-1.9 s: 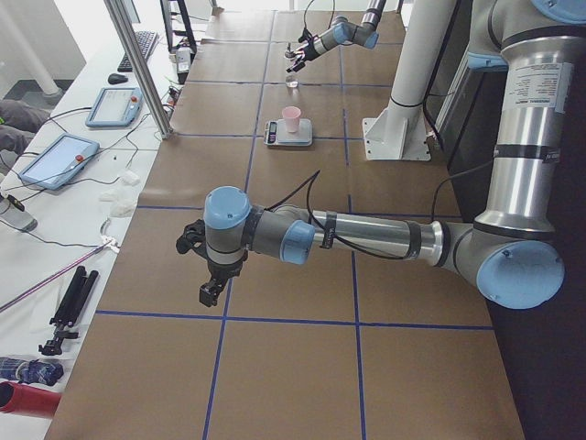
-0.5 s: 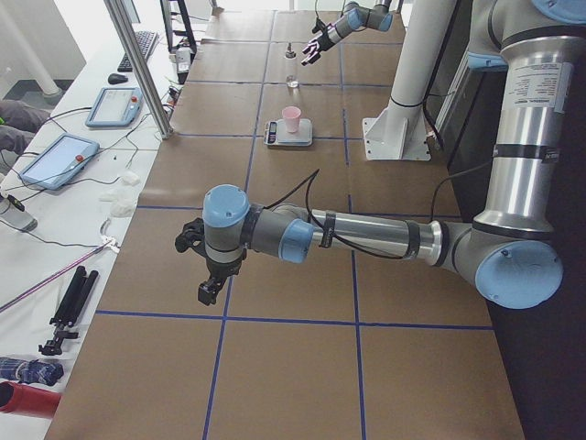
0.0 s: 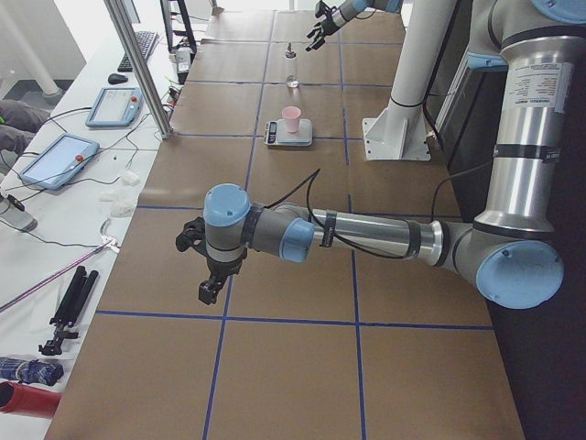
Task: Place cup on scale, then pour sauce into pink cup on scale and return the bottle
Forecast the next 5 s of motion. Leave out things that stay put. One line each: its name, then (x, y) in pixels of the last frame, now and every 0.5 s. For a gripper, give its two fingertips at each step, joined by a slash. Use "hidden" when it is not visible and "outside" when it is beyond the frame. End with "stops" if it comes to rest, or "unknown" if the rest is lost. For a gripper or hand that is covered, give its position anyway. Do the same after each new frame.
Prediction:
robot's left gripper: (213, 300)/(234, 273) (214, 300)/(235, 274) (213, 300)/(235, 273) (213, 299)/(234, 273) (213, 298)/(234, 272) (215, 302)/(236, 276) (229, 326)/(247, 297) (237, 339)/(254, 309) (252, 343)/(266, 312) (261, 328)/(274, 296) (263, 327)/(275, 295)
robot's right gripper: (307, 48)/(308, 36) (306, 36)/(308, 22) (294, 24)/(295, 8) (278, 10)/outside outside outside outside (288, 8)/(285, 1) (286, 9)/(284, 3) stops

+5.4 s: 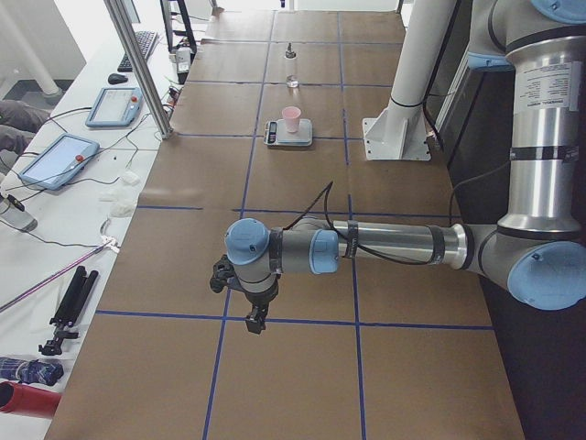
robot's left gripper: (262, 326)/(274, 294) (261, 325)/(273, 293) (259, 321)/(266, 288) (254, 317)/(262, 285) (246, 315)/(256, 283) (245, 314)/(255, 282) stops

